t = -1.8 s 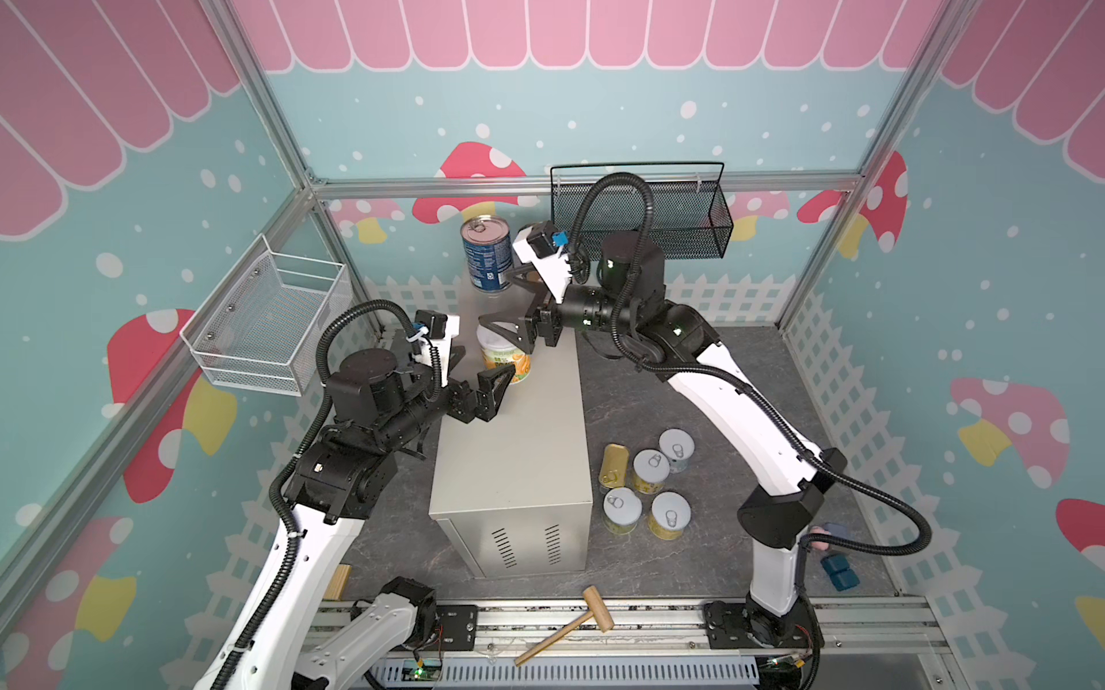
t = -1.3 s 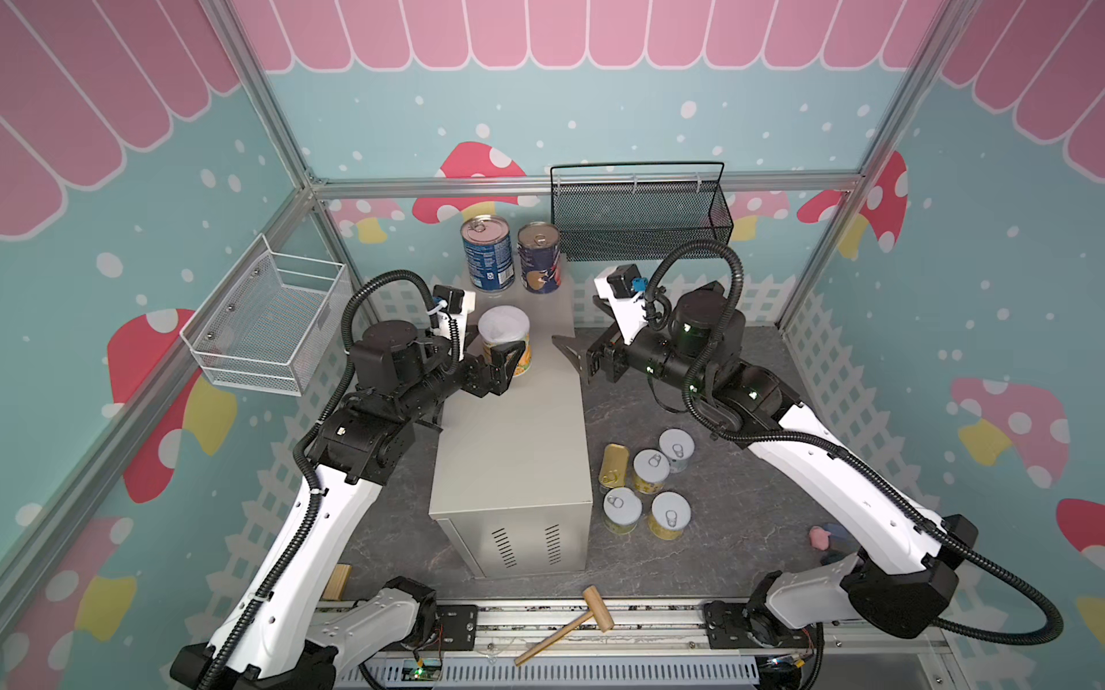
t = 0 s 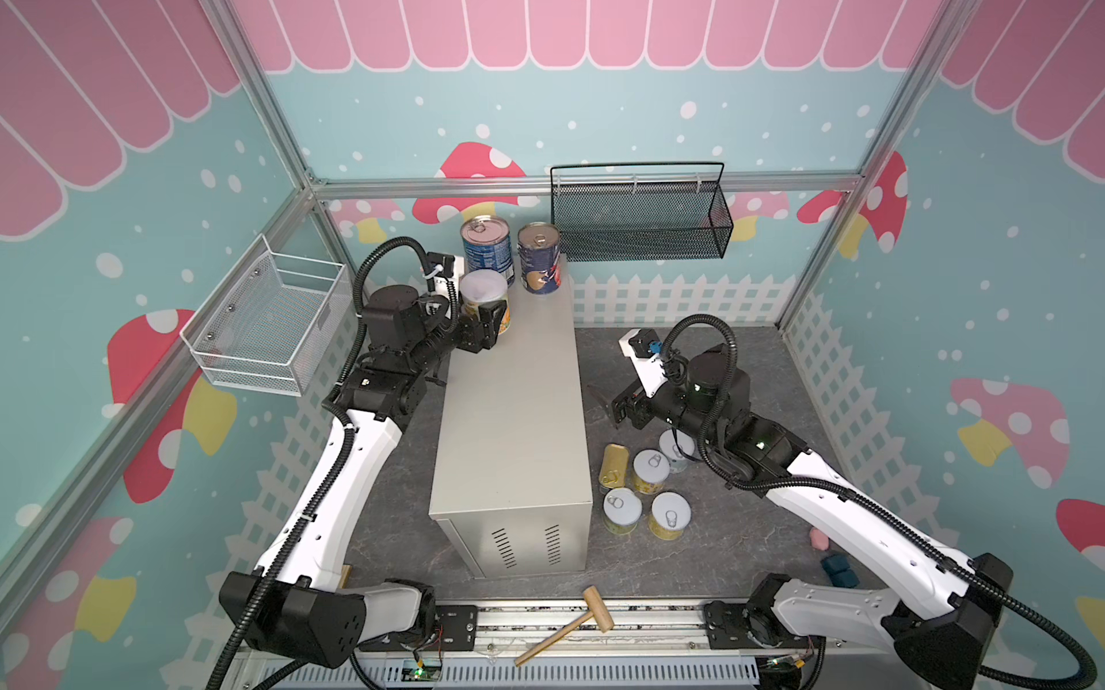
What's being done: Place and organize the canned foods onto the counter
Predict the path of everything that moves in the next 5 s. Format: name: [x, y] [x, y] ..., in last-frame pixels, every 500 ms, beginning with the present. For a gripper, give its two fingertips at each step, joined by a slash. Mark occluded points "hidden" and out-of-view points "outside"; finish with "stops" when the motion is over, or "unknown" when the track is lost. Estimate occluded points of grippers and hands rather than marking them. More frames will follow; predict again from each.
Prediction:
robot's left gripper: [466, 294]/[504, 303] [470, 286]/[507, 295] [470, 284]/[507, 293] [457, 284]/[505, 295] [384, 306]/[441, 304] [381, 323]/[436, 319] [398, 326]/[450, 325] [422, 328]/[469, 331] stops
robot's right gripper: [589, 386]/[626, 358] [596, 387]/[635, 360] [597, 388]/[636, 361] [597, 386]/[636, 360] [576, 347]/[615, 321] [572, 337]/[613, 316] [618, 350]/[661, 339] [659, 392]/[702, 393] [669, 460]/[708, 468] [670, 464]/[709, 473] [663, 455]/[700, 463]

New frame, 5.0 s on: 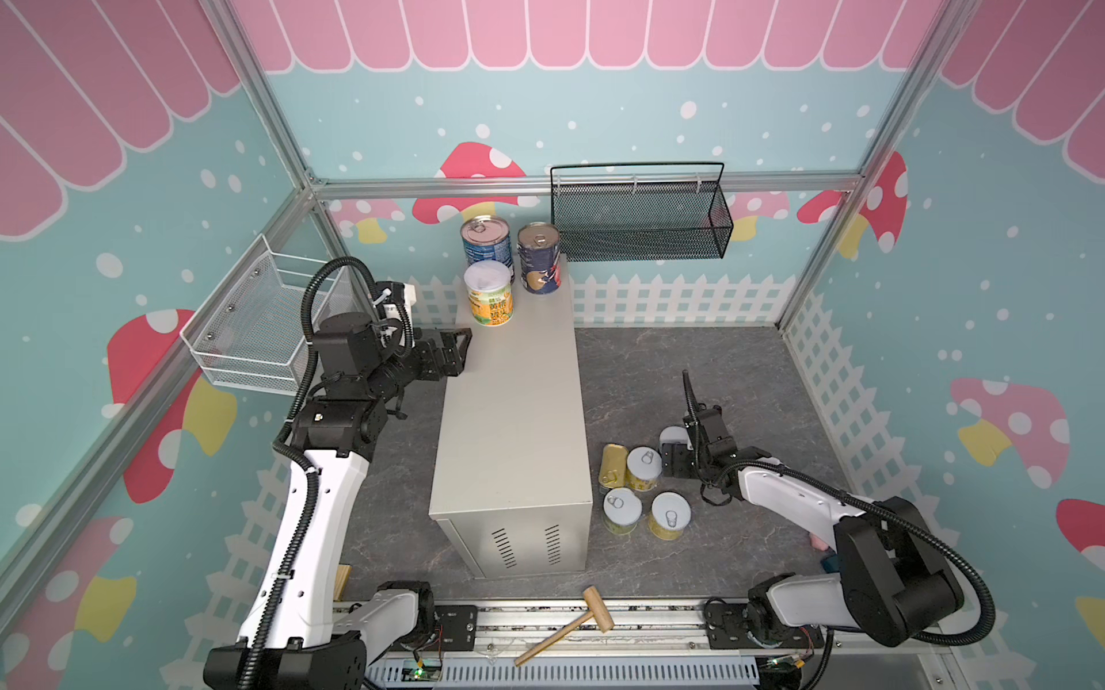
white pull-tab can: [675, 448] [672, 443] [668, 430] [645, 367] [605, 317] [554, 319] [549, 313] [546, 315] stops
robot's right gripper: [663, 455]/[700, 462] [656, 439]/[686, 444] [654, 427]/[684, 428] [636, 348]/[666, 340] [604, 312]/[627, 295] [545, 325]/[568, 306] [535, 319]/[561, 300] [529, 315]/[557, 296] [525, 314]/[557, 293] [535, 317]/[567, 295] [535, 314]/[562, 297]

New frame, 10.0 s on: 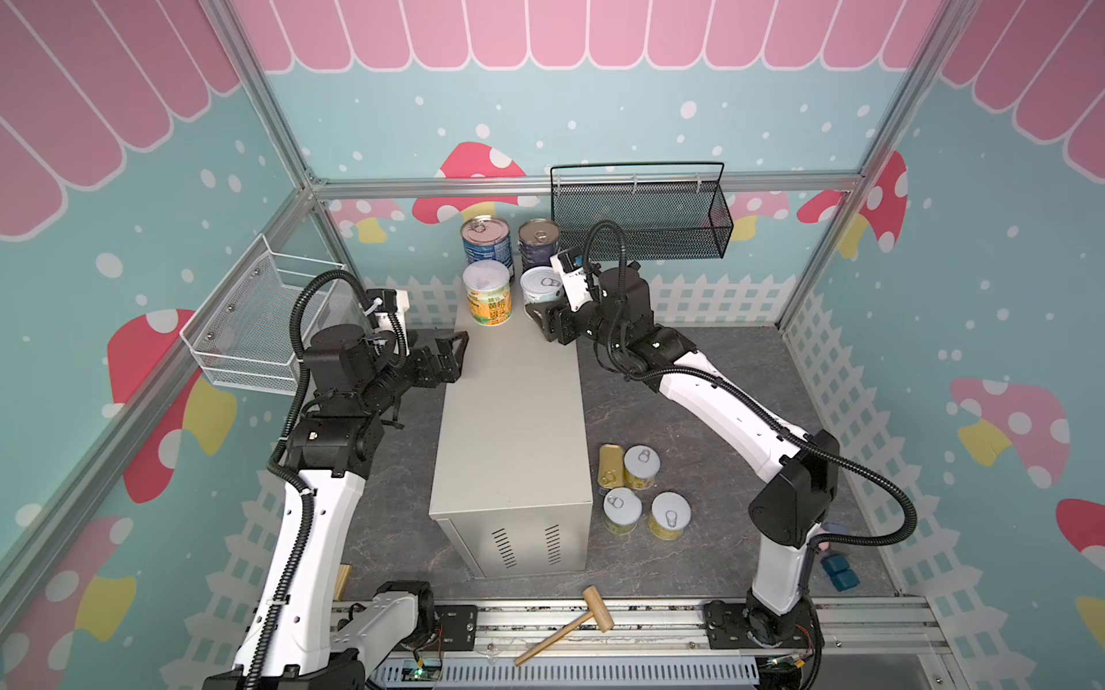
robot's right gripper: [532, 305]/[559, 293] [532, 307]/[559, 295] [529, 313]/[562, 297] [566, 316]/[605, 301] [576, 295]/[614, 283] [572, 294]/[608, 281] [569, 297]/[604, 283] [569, 297]/[604, 283] [571, 299]/[606, 285] [570, 286]/[606, 271] [571, 288]/[607, 273]

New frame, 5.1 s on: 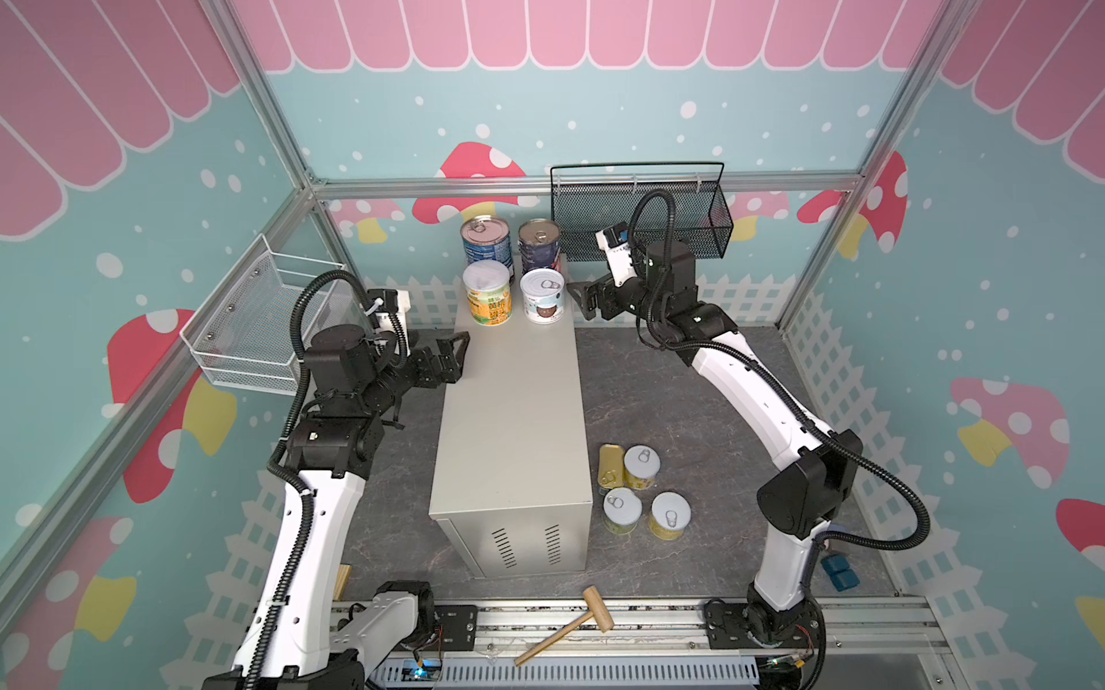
robot's left gripper: [419, 333]/[467, 336] [419, 333]/[467, 336] [419, 333]/[467, 336] [419, 333]/[467, 336] [419, 333]/[467, 336] [419, 333]/[467, 336] [419, 333]/[467, 336] [419, 333]/[467, 336] [419, 333]/[467, 336] [452, 339]/[489, 352] [478, 350]/[502, 373]
robot's right gripper: [572, 284]/[609, 269] [569, 285]/[606, 269] [569, 289]/[606, 273] [570, 278]/[607, 262] [569, 279]/[607, 262] [567, 280]/[605, 262] [570, 276]/[609, 258] [617, 310]/[662, 300] [651, 437]/[693, 436] [642, 477]/[680, 474] [633, 477]/[669, 474]

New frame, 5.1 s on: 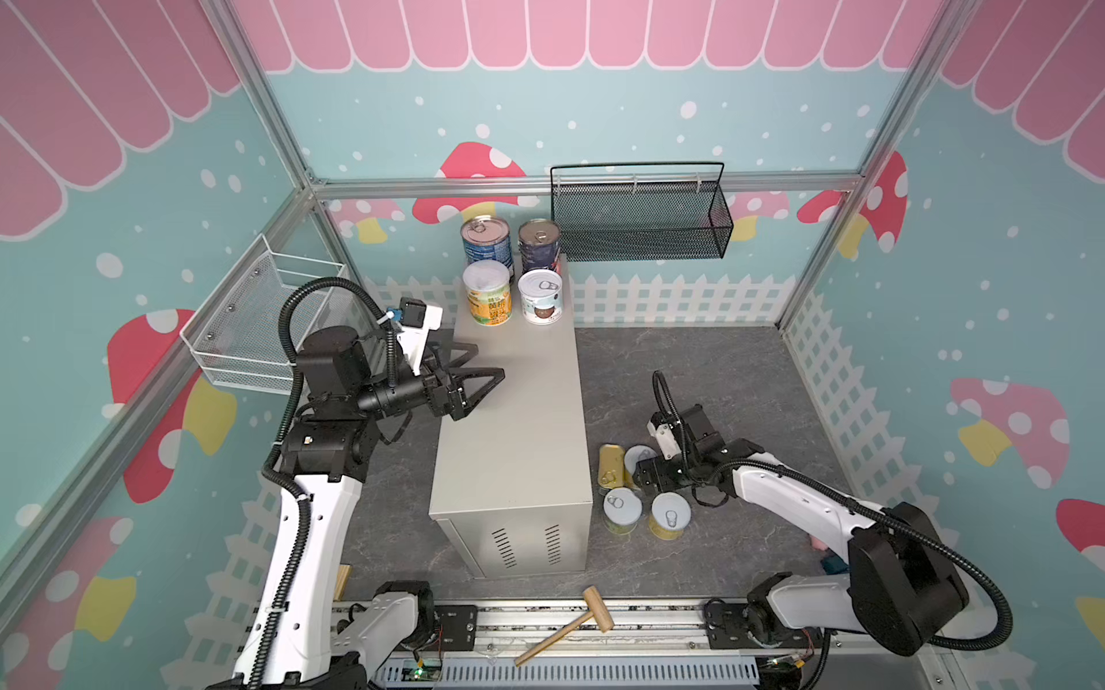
yellow pull-tab can: [641, 467] [643, 461] [645, 455] [641, 394] [631, 315] [582, 327] [540, 356] [530, 356] [520, 357] stops
robot's left gripper: [477, 350]/[502, 374] [475, 348]/[501, 371] [463, 342]/[496, 361] [461, 344]/[495, 362] [454, 341]/[491, 359] [442, 329]/[489, 355] [430, 340]/[481, 368] [436, 352]/[485, 382] [461, 353]/[507, 382] [477, 341]/[526, 366] [492, 331]/[542, 354]
robot's right gripper: [632, 477]/[668, 473] [628, 466]/[661, 462] [631, 458]/[659, 454] [626, 408]/[655, 400] [626, 313]/[657, 297] [559, 343]/[586, 321] [516, 372]/[544, 348] [503, 360]/[533, 335] [499, 341]/[538, 311] [561, 349]/[605, 314] [573, 360]/[617, 326]

